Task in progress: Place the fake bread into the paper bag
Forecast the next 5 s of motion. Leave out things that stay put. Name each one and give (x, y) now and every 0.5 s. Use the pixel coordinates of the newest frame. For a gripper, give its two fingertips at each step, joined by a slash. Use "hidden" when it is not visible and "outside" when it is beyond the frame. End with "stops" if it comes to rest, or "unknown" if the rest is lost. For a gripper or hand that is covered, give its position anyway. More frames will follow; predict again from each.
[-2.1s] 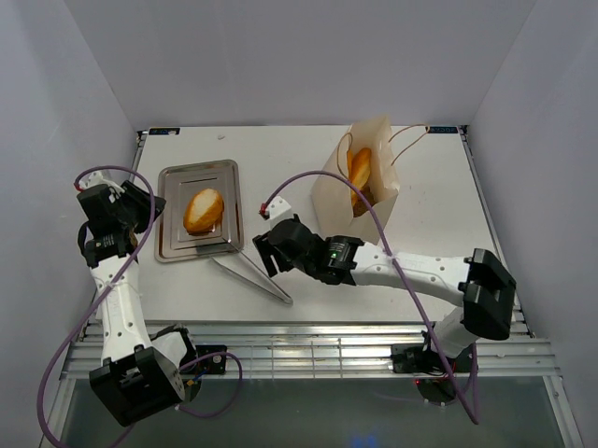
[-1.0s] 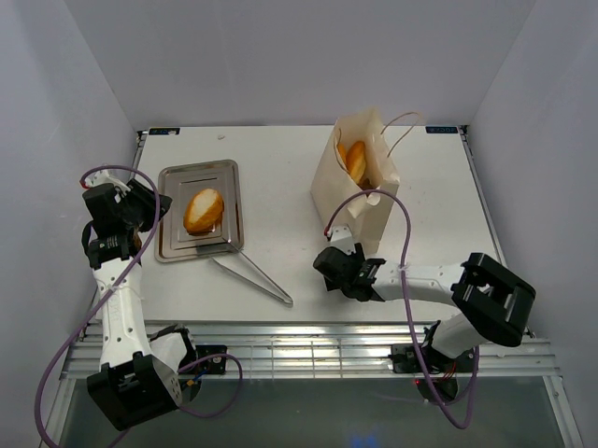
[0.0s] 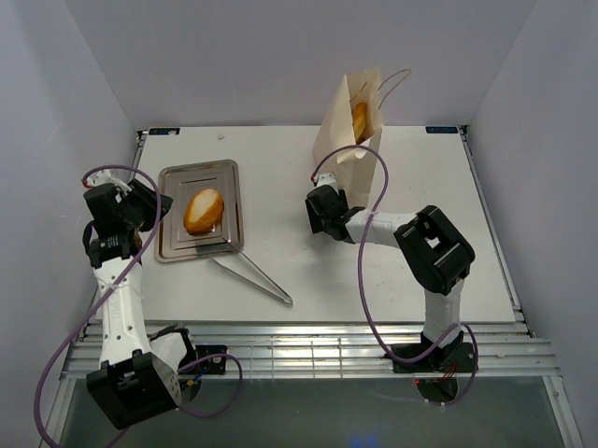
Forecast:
metal tongs: (250, 272) (250, 272) (250, 272) (250, 272) (250, 272) (250, 272) (250, 272) (250, 274) (249, 281) (245, 284) (244, 285)
robot's right gripper: (319, 221)/(338, 217) (312, 223)/(339, 213) (286, 241)/(309, 221) (276, 302)/(288, 276) (261, 304)/(274, 277) (260, 298)/(273, 275) (254, 292)/(267, 272) (253, 288)/(263, 273) (261, 286)/(270, 272) (256, 303)/(266, 275) (249, 301)/(256, 278)

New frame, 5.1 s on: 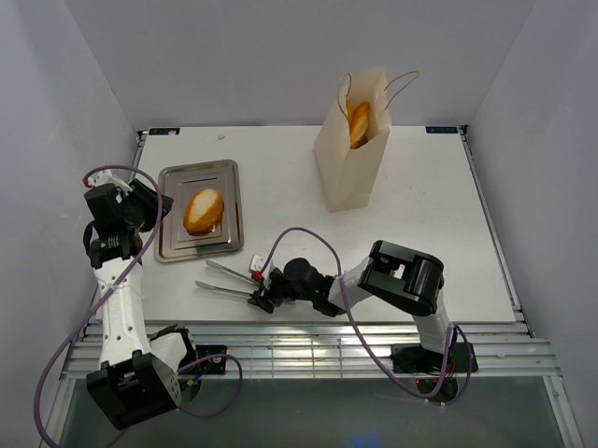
metal tongs: (244, 285) (244, 287) (248, 282) (248, 265) (251, 245) (248, 237) (246, 232) (248, 232) (246, 231) (243, 230) (240, 230)
robot's left gripper: (160, 208)/(171, 199) (160, 208)/(171, 199) (160, 208)/(170, 199) (158, 205)/(169, 196) (156, 202)/(167, 193) (156, 204)/(167, 194) (149, 213)/(159, 201) (152, 223)/(161, 210) (152, 231)/(161, 218) stops
robot's right gripper: (248, 298)/(254, 279) (249, 293)/(252, 283) (252, 289)/(255, 280) (252, 277)/(256, 269) (252, 247)/(256, 247) (251, 238)/(254, 242) (246, 230)/(251, 236) (246, 231)/(252, 237) (246, 235)/(253, 242) (241, 229)/(248, 237) (239, 229)/(245, 237)

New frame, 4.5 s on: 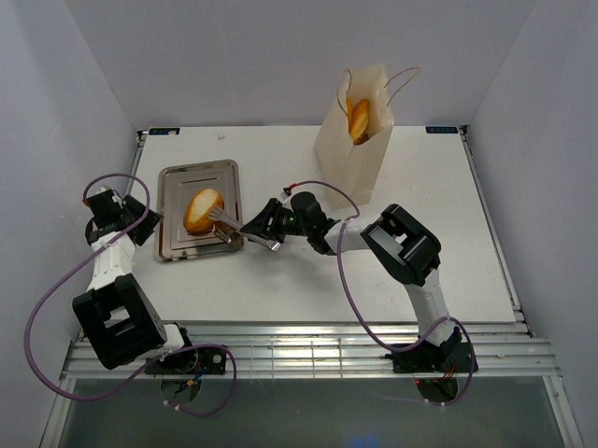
metal tongs: (243, 230) (241, 230) (239, 237) (238, 254) (238, 255) (238, 255) (239, 253) (238, 251) (240, 250) (247, 248) (251, 245)
robot's left gripper: (152, 229)/(161, 216) (152, 228)/(161, 216) (152, 227)/(161, 214) (152, 229)/(158, 219) (148, 228)/(155, 217) (151, 232)/(158, 222) (155, 238)/(159, 234) (139, 235)/(150, 223) (139, 233)/(151, 224) (153, 225)/(157, 222) (163, 222)/(166, 220)
robot's right gripper: (241, 229)/(248, 237) (239, 229)/(245, 237) (240, 228)/(246, 237) (241, 223)/(247, 233) (238, 247)/(254, 251) (243, 272)/(262, 256) (251, 268)/(268, 251) (251, 270)/(267, 252) (256, 269)/(272, 251) (252, 275)/(264, 255) (253, 269)/(266, 250)

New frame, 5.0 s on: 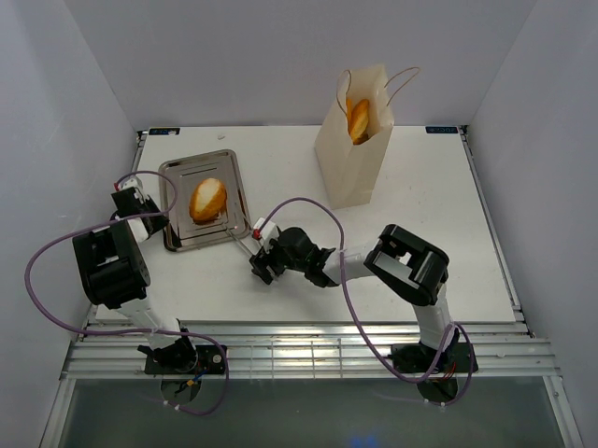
metal tongs: (251, 245) (254, 244) (257, 244) (252, 233) (249, 225) (249, 223) (250, 219) (249, 215) stops
robot's right gripper: (253, 269)/(266, 250) (251, 255)/(261, 246) (259, 256)/(265, 251) (253, 250)/(259, 248) (247, 229)/(252, 233) (251, 225)/(257, 231) (254, 223)/(260, 230) (250, 215)/(256, 222) (247, 211)/(251, 219) (246, 210)/(251, 219) (251, 213)/(255, 222)

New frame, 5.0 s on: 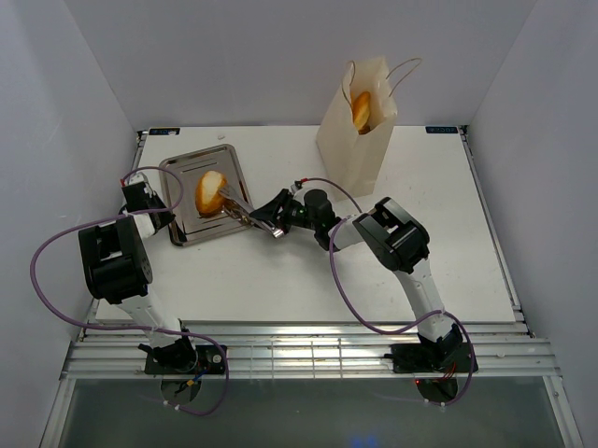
metal tongs: (249, 212) (249, 211) (249, 214) (248, 212) (246, 210) (244, 209) (245, 211) (250, 211) (253, 212) (252, 218) (250, 224)
robot's right gripper: (251, 213)/(255, 222) (250, 213)/(254, 222) (252, 214)/(256, 223) (251, 215)/(255, 224) (246, 210)/(249, 219) (242, 208)/(245, 214) (247, 215)/(248, 218) (252, 221)/(253, 224) (254, 215)/(254, 217) (252, 221)/(253, 222) (252, 228)/(257, 232)

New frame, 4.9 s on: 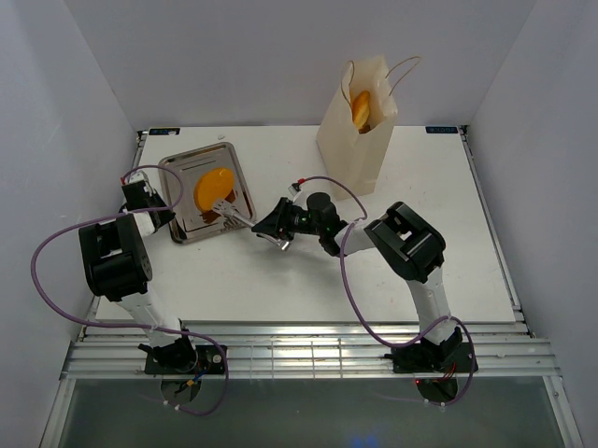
oval bread roll with pale top: (214, 189) (214, 189) (214, 189) (208, 186) (201, 182) stops
metal tongs: (249, 225) (250, 221) (250, 218) (244, 211) (239, 206) (238, 205) (240, 206) (240, 209) (240, 213) (230, 218) (225, 218)
robot's right gripper: (252, 228)/(257, 232) (250, 225)/(255, 230) (250, 221)/(255, 228) (245, 214)/(250, 222) (241, 208)/(244, 214) (244, 215)/(248, 222) (243, 213)/(248, 221) (239, 212)/(244, 219) (236, 219)/(241, 226) (230, 223)/(234, 230) (222, 218)/(226, 225)

